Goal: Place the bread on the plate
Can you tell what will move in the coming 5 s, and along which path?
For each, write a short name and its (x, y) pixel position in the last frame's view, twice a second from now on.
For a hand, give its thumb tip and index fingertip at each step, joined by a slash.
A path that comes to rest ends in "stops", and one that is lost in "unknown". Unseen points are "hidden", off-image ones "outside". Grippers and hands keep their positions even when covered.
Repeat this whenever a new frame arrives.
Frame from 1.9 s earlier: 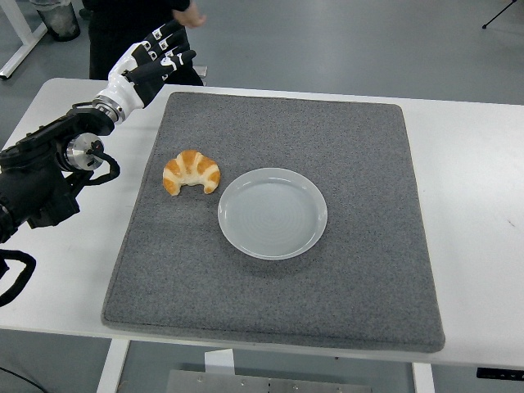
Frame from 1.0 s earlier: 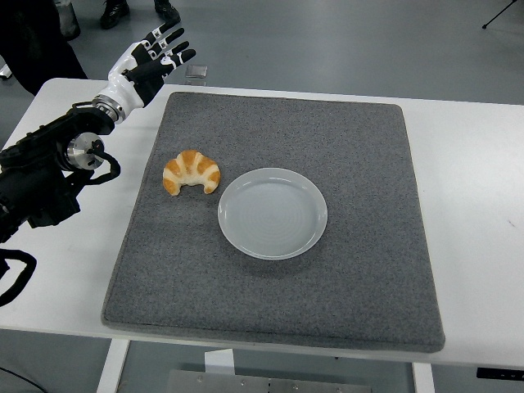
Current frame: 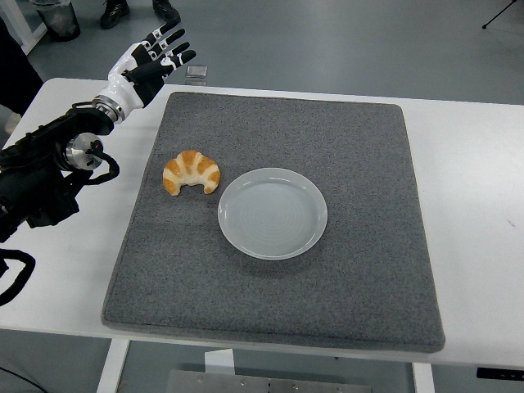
croissant: (192, 171) (192, 171) (192, 171) (192, 171) (192, 171) (192, 171) (192, 171) (194, 165) (194, 156) (159, 121) (134, 18)
white and black robot hand: (195, 53)/(179, 20) (214, 33)/(195, 1) (205, 90)/(212, 37) (193, 147)/(215, 85) (191, 178)/(211, 119) (200, 186)/(216, 131) (203, 189)/(218, 137) (204, 180)/(216, 148) (204, 168)/(215, 144) (170, 132)/(179, 107) (149, 31)/(159, 0)

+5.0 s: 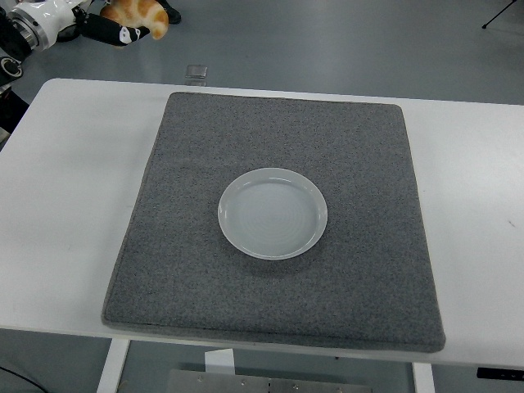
croissant: (134, 18) (250, 46) (289, 168) (282, 205) (274, 209) (270, 209) (265, 209) (266, 203) stops
white and black robot hand: (149, 31)/(159, 0) (262, 62)/(278, 33) (295, 182)/(321, 164) (290, 215)/(313, 198) (282, 219)/(303, 202) (278, 219)/(298, 201) (273, 221)/(293, 201) (270, 221)/(305, 163) (278, 153)/(288, 83) (234, 80)/(228, 16) (184, 57)/(172, 12)

